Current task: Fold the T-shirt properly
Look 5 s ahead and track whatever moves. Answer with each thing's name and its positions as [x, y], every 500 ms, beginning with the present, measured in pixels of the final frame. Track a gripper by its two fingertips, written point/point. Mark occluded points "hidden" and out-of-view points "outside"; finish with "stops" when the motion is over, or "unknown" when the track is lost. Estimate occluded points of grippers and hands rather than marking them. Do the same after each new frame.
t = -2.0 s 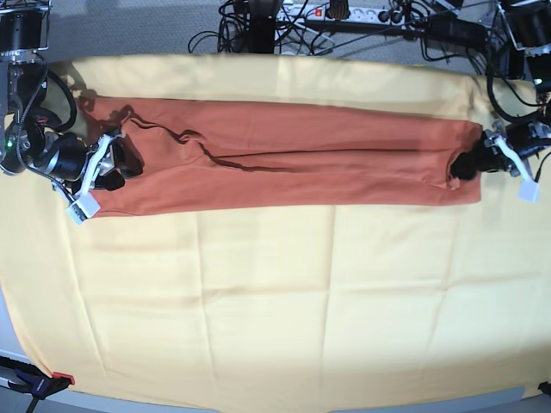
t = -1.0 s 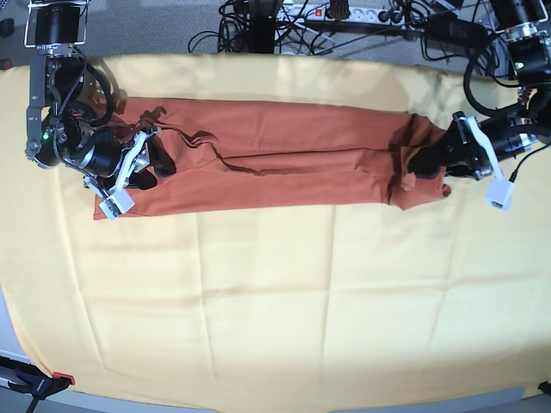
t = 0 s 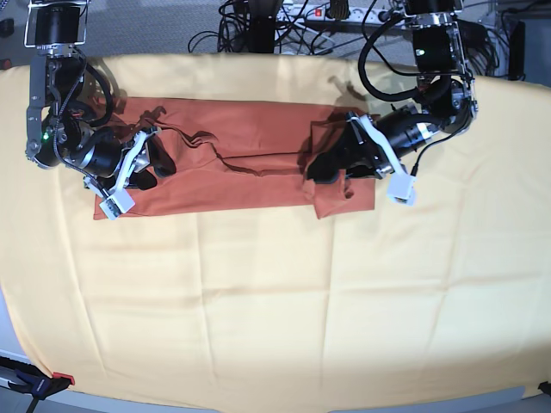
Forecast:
rust-red T-shirt: [231, 157] [228, 156] [225, 156] [223, 156] [223, 156] [223, 156] [223, 156] [223, 156] [212, 158] [186, 162] [181, 163]
robot's left gripper: [315, 178]/[313, 176] [300, 178]/[282, 161] [305, 173]/[305, 173] [319, 176]/[318, 176] [313, 172]/[313, 171] [312, 170]/[312, 170] [311, 169]/[311, 169] [311, 170]/[311, 170] [340, 193]/[340, 193] [404, 191]/[403, 191] [401, 177]/[401, 177]
robot's right gripper: [177, 169]/[160, 182] [177, 169]/[160, 182] [179, 174]/[163, 187] [144, 221]/[126, 232] [91, 182]/[68, 184] [112, 151]/[91, 153] [116, 150]/[106, 148] [142, 140]/[133, 141] [125, 163]/[123, 163] [70, 179]/[69, 180] [84, 198]/[81, 200]

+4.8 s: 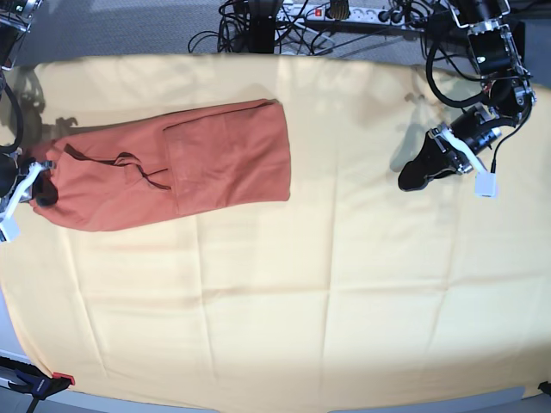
rust-red T-shirt: [170, 164] [198, 162] [217, 160] [221, 158] [224, 157] [228, 155] [228, 155] [226, 156] [230, 158] stops
robot's left gripper: [403, 185]/[403, 185] [401, 176]/[401, 176] [400, 171]/[400, 171] [401, 171]/[400, 171] [399, 168]/[399, 168] [399, 166]/[399, 166] [399, 166]/[399, 166] [399, 166]/[399, 166] [398, 160]/[398, 159] stops
robot's right gripper: [58, 203]/[56, 204] [146, 178]/[144, 180] [222, 157]/[220, 159] [280, 131]/[259, 158] [268, 154]/[244, 183] [228, 151]/[205, 179] [222, 167]/[219, 171] [265, 179]/[261, 183] [307, 188]/[303, 194] [336, 198]/[314, 226] [335, 177]/[316, 214]

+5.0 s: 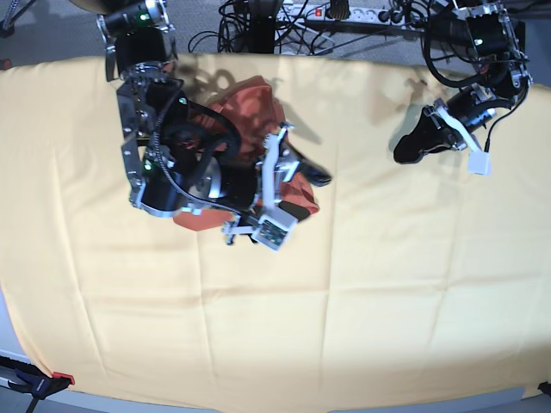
robot's left gripper: [398, 159]/[398, 159] [400, 157]/[400, 157] [401, 157]/[401, 157] [401, 159]/[401, 159] [401, 159]/[401, 159] [401, 160]/[401, 160] [372, 150]/[372, 150] [281, 96]/[281, 96] [256, 79]/[256, 78] [265, 98]/[265, 98] [267, 119]/[266, 119]
robot's right gripper: [335, 177]/[316, 214] [284, 125]/[283, 132] [264, 102]/[251, 129] [249, 120]/[248, 122] [275, 112]/[275, 114] [296, 111]/[281, 141] [274, 211]/[273, 212] [244, 244]/[243, 245] [226, 226]/[225, 227] [218, 218]/[217, 218] [197, 204]/[196, 205]

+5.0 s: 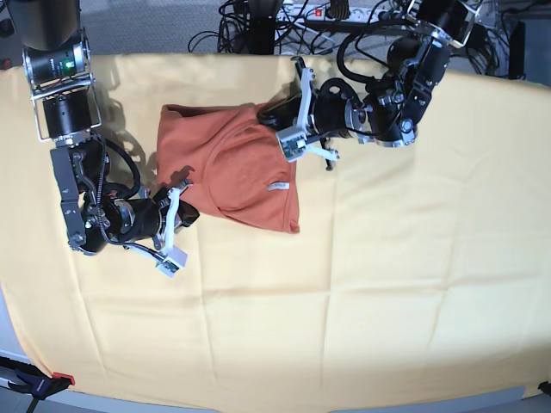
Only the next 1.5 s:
rust-red T-shirt: [230, 164] [223, 178] [235, 172] [237, 171]
robot's left gripper: [267, 119]/[266, 119] [280, 173]/[279, 173] [289, 218]/[289, 218] [324, 213]/[324, 213]
robot's right gripper: [197, 204]/[196, 205] [181, 171]/[181, 172] [193, 134]/[192, 135] [156, 168]/[155, 169]

